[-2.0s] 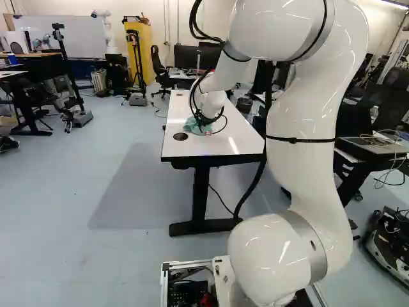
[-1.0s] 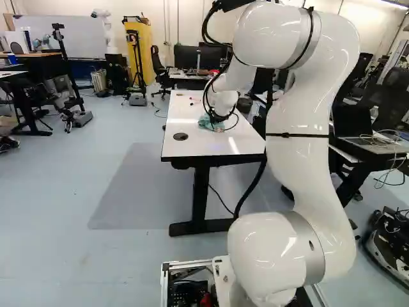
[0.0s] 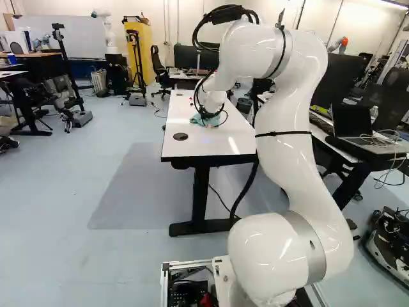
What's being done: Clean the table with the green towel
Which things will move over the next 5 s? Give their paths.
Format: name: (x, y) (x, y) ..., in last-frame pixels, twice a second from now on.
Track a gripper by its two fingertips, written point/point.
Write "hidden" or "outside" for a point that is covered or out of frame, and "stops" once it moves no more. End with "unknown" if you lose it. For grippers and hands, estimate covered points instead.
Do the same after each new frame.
green towel: (204, 120) (199, 120) (195, 122) (193, 124) (197, 126) (204, 125) (207, 124) (206, 124) (206, 128) (205, 132) (206, 135)
robot's right gripper: (205, 119)/(205, 119) (197, 119)/(198, 119) (191, 121)/(192, 121) (192, 124)/(193, 125) (199, 127)/(200, 127) (207, 126)/(207, 127) (209, 125)/(210, 125) (209, 122)/(210, 122) (209, 125)/(210, 125) (209, 128)/(210, 129) (208, 130)/(210, 130)

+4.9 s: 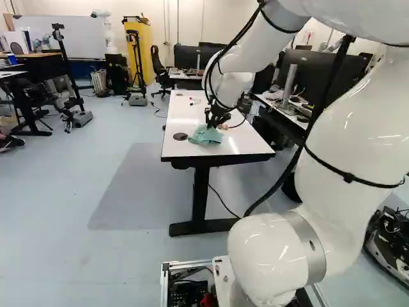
green towel: (206, 135) (207, 133) (215, 130) (224, 128) (233, 128) (243, 129) (249, 131) (249, 140) stops
robot's right gripper: (209, 130)/(210, 130) (209, 125)/(210, 125) (217, 118)/(218, 118) (227, 117)/(228, 117) (236, 117)/(238, 118) (247, 119)/(248, 120) (254, 121)/(255, 122) (250, 119)/(259, 123) (243, 114)/(269, 125) stops

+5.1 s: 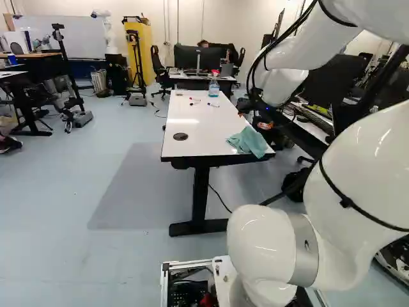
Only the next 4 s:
robot's right gripper: (241, 117)/(267, 127) (238, 120)/(263, 129) (231, 125)/(258, 132) (223, 131)/(250, 135) (217, 135)/(244, 137) (212, 139)/(239, 139) stops

